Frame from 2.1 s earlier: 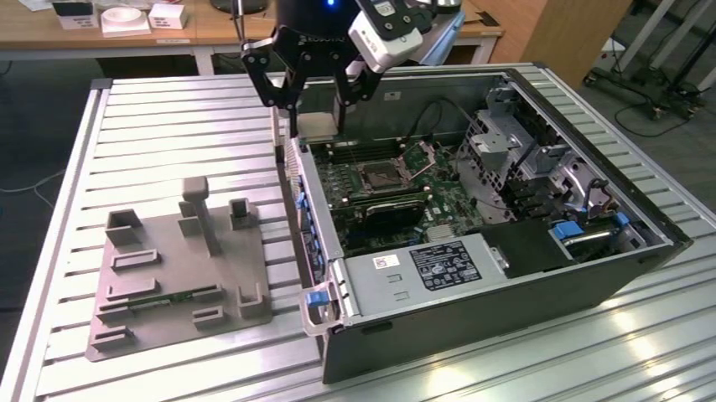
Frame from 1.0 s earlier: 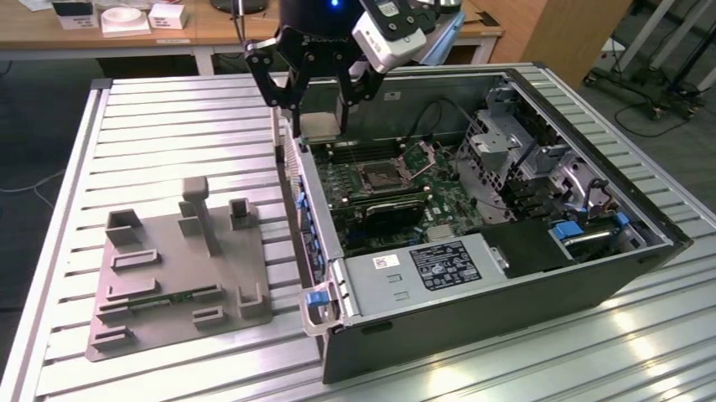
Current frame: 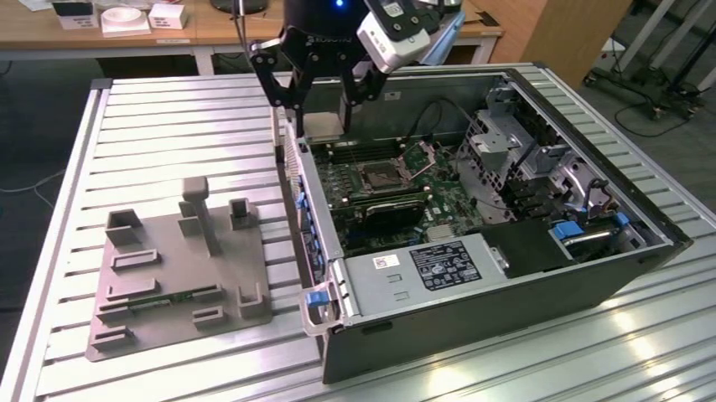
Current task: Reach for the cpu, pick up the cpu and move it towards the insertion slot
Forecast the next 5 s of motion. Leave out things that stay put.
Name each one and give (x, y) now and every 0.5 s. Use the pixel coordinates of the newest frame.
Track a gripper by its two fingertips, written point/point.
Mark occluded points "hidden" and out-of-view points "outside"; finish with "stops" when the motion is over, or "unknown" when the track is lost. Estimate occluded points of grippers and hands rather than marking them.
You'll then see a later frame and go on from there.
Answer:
square silver CPU: (322, 125) (329, 125) (335, 125) (340, 124) (345, 124) (347, 123) (347, 123) (348, 122) (349, 121) (352, 118) (355, 117)
gripper: (369, 179)/(333, 183) (376, 178)/(340, 182) (381, 178)/(346, 182) (386, 177)/(351, 181) (389, 177)/(354, 181) (390, 176)/(356, 180) (390, 175)/(356, 179) (390, 173)/(356, 177) (391, 171)/(357, 175) (394, 169)/(360, 173) (397, 167)/(363, 171)

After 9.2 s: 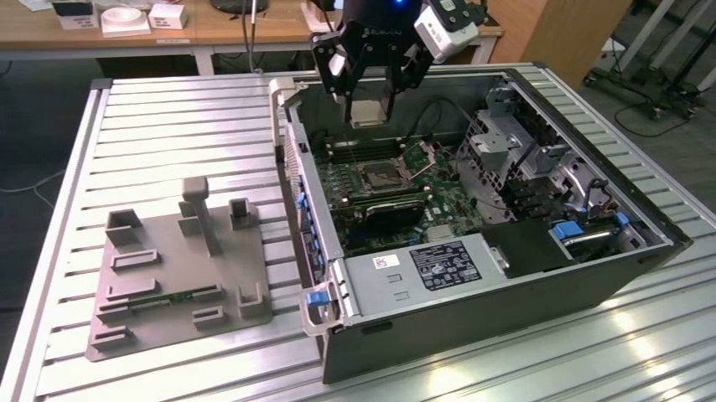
square silver CPU: (367, 113) (366, 110) (364, 108) (363, 105) (360, 100) (359, 97) (361, 92) (364, 88) (369, 87) (375, 85) (381, 83)
gripper: (407, 162)/(374, 166) (406, 161)/(374, 165) (405, 158)/(372, 161) (402, 153)/(370, 157) (399, 148)/(367, 152) (397, 143)/(366, 146) (399, 139)/(368, 142) (401, 134)/(371, 137) (406, 132)/(377, 134) (413, 130)/(383, 133) (419, 128)/(390, 131)

